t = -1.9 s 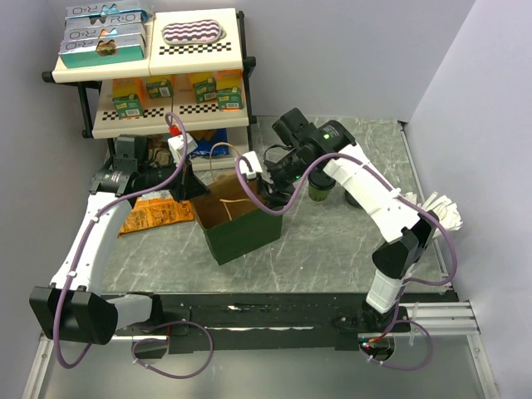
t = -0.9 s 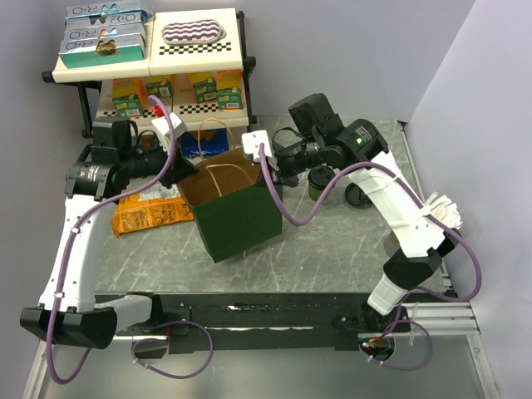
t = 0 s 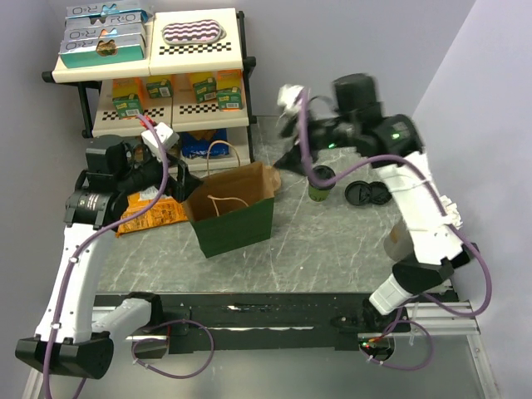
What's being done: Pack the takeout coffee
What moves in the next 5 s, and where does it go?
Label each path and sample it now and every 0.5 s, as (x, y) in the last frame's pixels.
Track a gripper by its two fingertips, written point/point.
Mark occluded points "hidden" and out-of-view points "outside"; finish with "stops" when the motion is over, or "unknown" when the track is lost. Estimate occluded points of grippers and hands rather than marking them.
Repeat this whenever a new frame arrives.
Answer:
green coffee cup with black lid: (320, 185) (320, 185) (320, 185) (320, 185) (320, 185) (320, 185) (321, 185) (321, 177) (316, 154) (293, 140) (262, 171)
robot's left gripper: (180, 160)/(202, 180) (173, 147)/(197, 164) (174, 149)/(197, 164) (175, 150)/(198, 165) (176, 151)/(199, 165) (176, 151)/(199, 165) (177, 151)/(199, 166) (181, 155)/(201, 170) (193, 162)/(205, 174) (206, 176)/(209, 180) (209, 180)/(209, 180)
robot's right gripper: (274, 166)/(280, 137) (310, 170)/(327, 155) (313, 179)/(330, 166) (314, 178)/(331, 165) (314, 181)/(330, 169) (314, 183)/(329, 171) (314, 184)/(328, 172) (317, 175)/(332, 162) (316, 154)/(331, 136) (299, 151)/(312, 122) (274, 182)/(276, 146)

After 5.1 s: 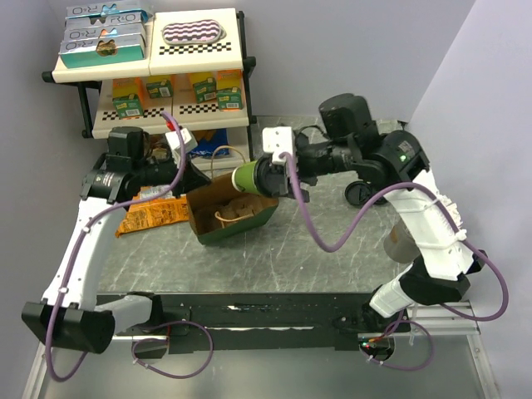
green paper bag: (231, 208) (236, 214) (223, 202) (229, 210) (234, 220) (239, 228) (239, 229) (239, 229) (241, 229) (242, 229) (242, 224)
robot's left gripper: (211, 181)/(211, 181) (212, 180)/(212, 180) (203, 167)/(203, 167) (219, 192)/(219, 192) (225, 205)/(225, 205) (229, 208)/(229, 208) stops
robot's right gripper: (272, 192)/(271, 156) (269, 198)/(266, 162) (269, 200)/(267, 165) (266, 208)/(262, 173) (273, 233)/(264, 200) (268, 236)/(260, 205) (266, 238)/(259, 208) (269, 238)/(260, 210) (267, 232)/(258, 205) stops

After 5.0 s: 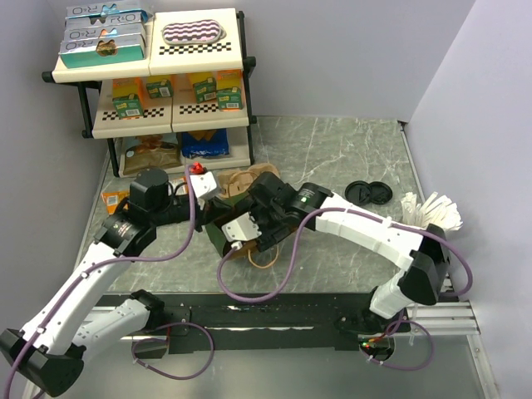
green paper bag: (242, 224) (239, 216) (239, 214) (238, 211) (237, 210) stops
brown pulp cup carrier: (247, 180) (244, 176) (243, 175) (241, 175) (240, 173) stops
robot's left gripper: (231, 208)/(231, 208) (228, 201)/(228, 201) (228, 200)/(228, 200) (227, 200)/(227, 200) (226, 200)/(226, 200) (225, 200)/(225, 200) (219, 189)/(227, 203) (212, 193)/(222, 206) (203, 200)/(213, 216) (214, 205)/(216, 209) (217, 206)/(217, 206)
robot's right gripper: (269, 230)/(256, 205) (266, 223)/(254, 198) (262, 223)/(249, 198) (260, 219)/(249, 194) stops

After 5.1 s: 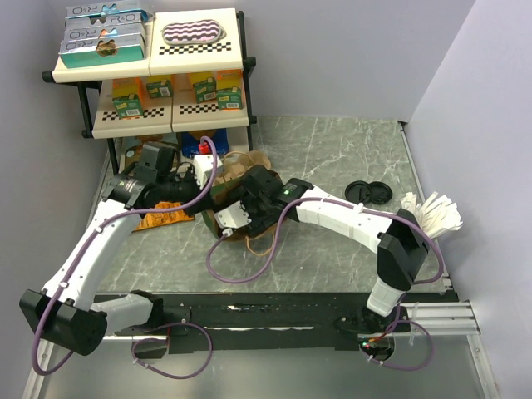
green paper bag: (240, 207) (241, 202) (243, 197) (243, 197) (242, 197) (241, 197) (246, 195) (251, 196) (251, 202) (250, 212) (251, 206)
robot's left gripper: (216, 205)/(216, 205) (217, 203)/(217, 203) (217, 201)/(217, 201) (216, 201)/(216, 201) (216, 200)/(216, 200) (216, 200)/(216, 200) (221, 198)/(221, 198) (224, 200)/(224, 200) (226, 201)/(226, 201) (220, 202)/(220, 202) (221, 194)/(221, 194)
robot's right gripper: (261, 214)/(249, 191) (263, 210)/(251, 187) (263, 207)/(250, 184) (262, 207)/(250, 184) (259, 206)/(248, 184) (259, 207)/(248, 184) (266, 209)/(255, 183) (268, 211)/(258, 183) (259, 198)/(253, 165) (251, 170)/(257, 134) (264, 149)/(279, 116)

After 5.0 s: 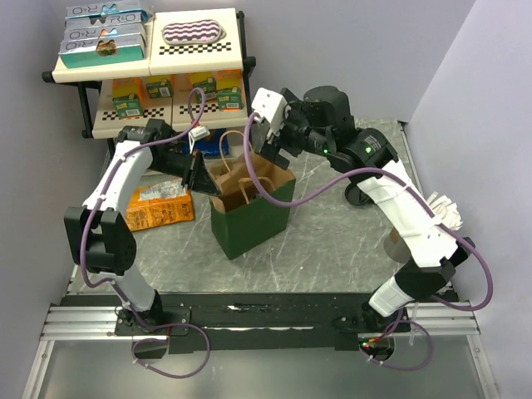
white wrapped straw: hidden hidden hidden hidden (417, 219) (417, 219) (417, 219) (417, 219) (416, 219) (417, 217) (416, 203)
robot's left gripper: (221, 193)/(221, 193) (211, 172)/(218, 180) (187, 137)/(205, 156) (193, 102)/(212, 121) (208, 123)/(226, 147) (214, 126)/(230, 150) (217, 126)/(232, 150) stops
robot's right gripper: (265, 149)/(280, 116) (315, 147)/(339, 121) (389, 174)/(418, 157) (402, 199)/(421, 189) (393, 179)/(397, 177) (403, 197)/(412, 194) (412, 208)/(422, 205) (411, 212)/(421, 210) (416, 207)/(423, 205) (419, 206)/(419, 206) (433, 185)/(433, 185)

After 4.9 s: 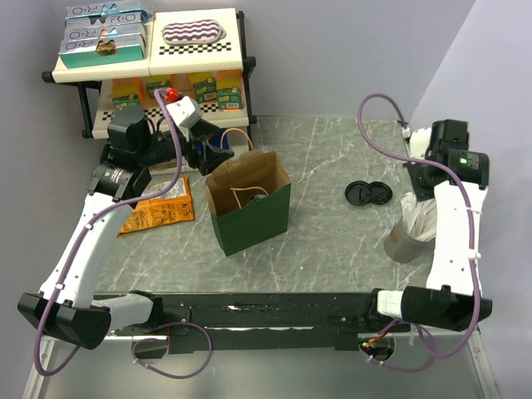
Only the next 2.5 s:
white wrapped straw: (417, 212) (408, 156) (333, 134) (267, 156) hidden hidden
robot's left gripper: (219, 128)/(234, 152) (211, 111)/(230, 135) (174, 108)/(201, 129) (154, 111)/(183, 130) (152, 115)/(182, 134) (137, 117)/(171, 129)
robot's right gripper: (425, 197)/(425, 197) (447, 142)/(447, 142) (360, 116)/(360, 116) (292, 130)/(292, 130) (241, 169)/(250, 145) (323, 126)/(357, 109)

